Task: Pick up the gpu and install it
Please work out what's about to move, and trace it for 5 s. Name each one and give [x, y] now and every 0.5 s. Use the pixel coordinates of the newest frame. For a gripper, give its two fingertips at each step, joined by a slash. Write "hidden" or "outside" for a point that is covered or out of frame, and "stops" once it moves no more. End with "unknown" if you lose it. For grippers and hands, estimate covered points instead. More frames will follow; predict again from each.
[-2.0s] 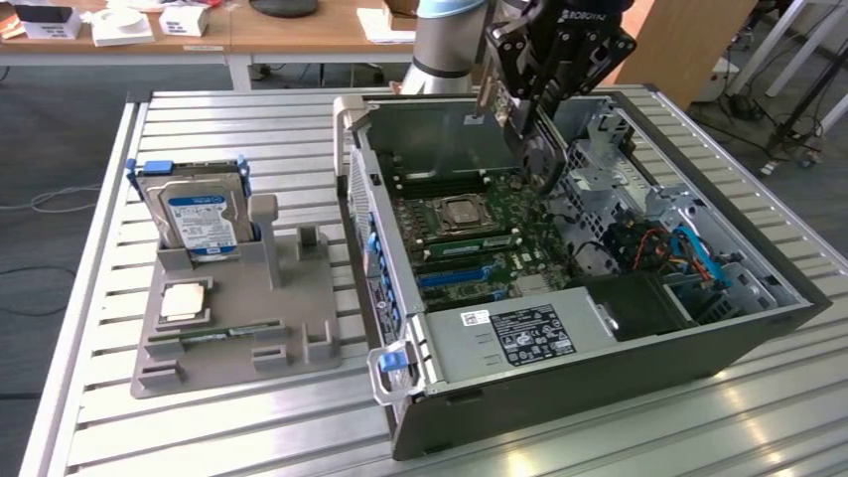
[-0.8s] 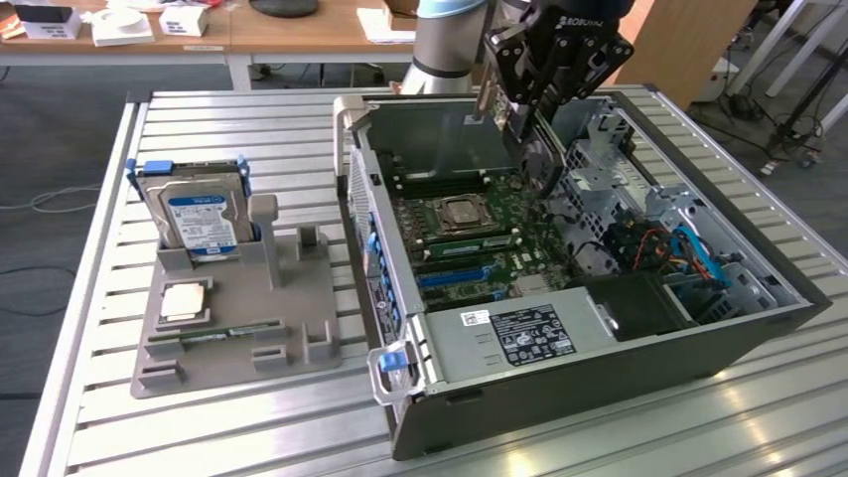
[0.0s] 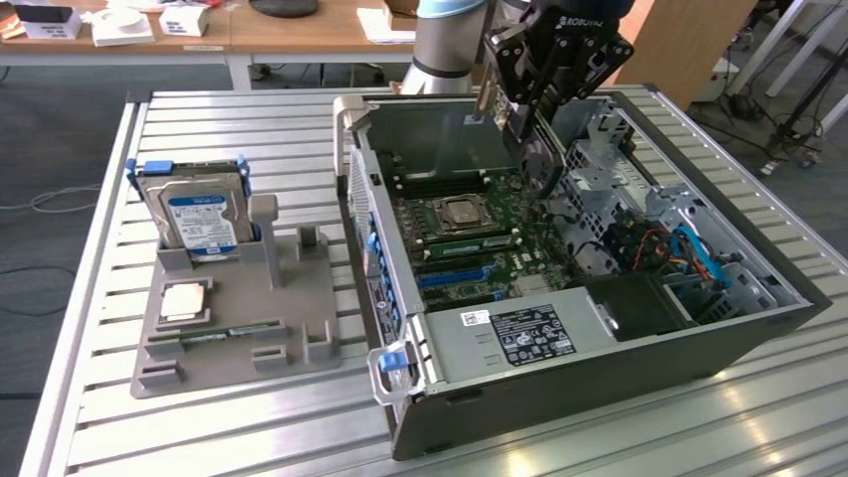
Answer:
graphics card: [522, 138] [522, 138] [521, 137] [520, 136] [517, 134] [515, 133] [513, 132] [511, 131] stops

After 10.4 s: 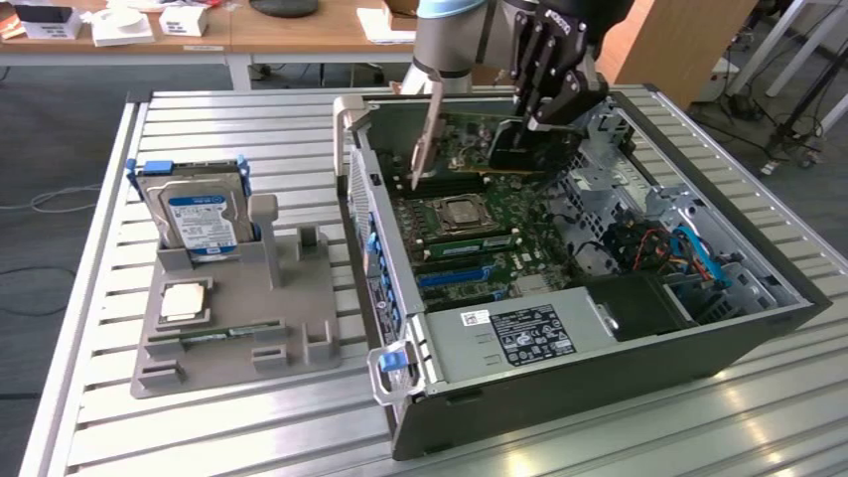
graphics card: [500, 143] [503, 144] [505, 144] [505, 145] [502, 150] [499, 157] [496, 163] [493, 172] [491, 179] [489, 186] [487, 192]
gripper: [515, 133]/[521, 144] [518, 133]/[524, 144] [521, 133]/[527, 144] [521, 133]/[528, 144] [519, 138]/[525, 149] [516, 145]/[522, 156] [513, 152]/[519, 164] [511, 160]/[516, 172] [508, 167]/[514, 178] [506, 174]/[511, 185] [504, 180]/[509, 191]

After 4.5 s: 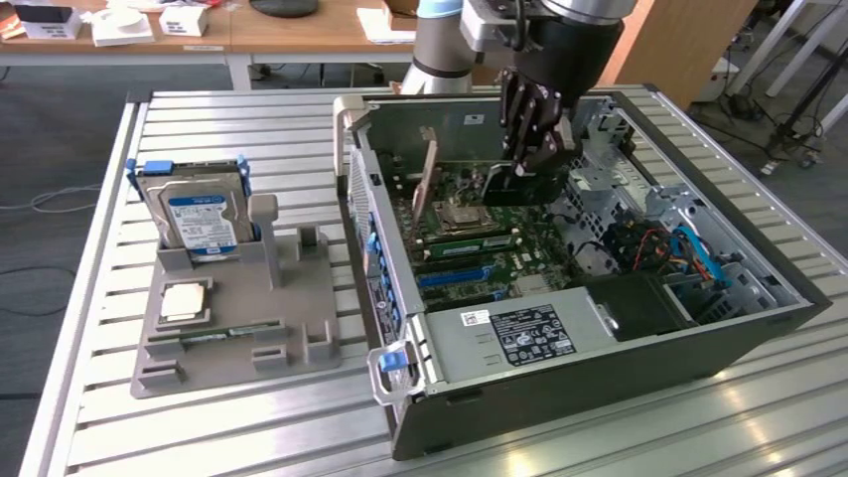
graphics card: [489, 186] [487, 192] [485, 199] [484, 204] [483, 208] [482, 213] [480, 218] [480, 221] [480, 221] [478, 226] [477, 230]
gripper: [506, 174]/[511, 185] [504, 180]/[509, 191] [502, 186]/[507, 197] [500, 192]/[505, 203] [498, 198]/[503, 209] [496, 203]/[501, 214] [495, 207]/[499, 219] [494, 210]/[498, 221] [493, 211]/[498, 222] stops

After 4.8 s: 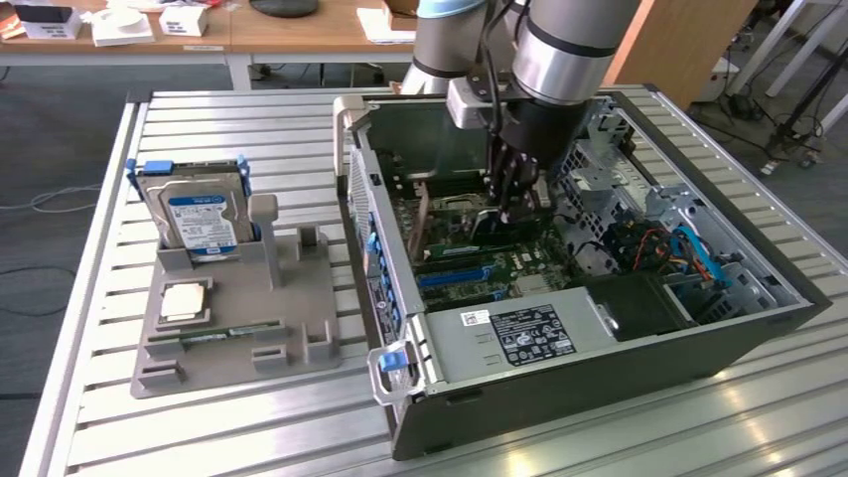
graphics card: [477, 229] [476, 232] [475, 235] [474, 237] [473, 240] [473, 240] [471, 242] [469, 245] stops
gripper: [493, 216]/[498, 227] [492, 220]/[496, 231] [490, 223]/[495, 234] [489, 226]/[494, 237] [489, 227]/[494, 238] [488, 228]/[492, 239] [487, 228]/[491, 239] [484, 232]/[489, 243] stops

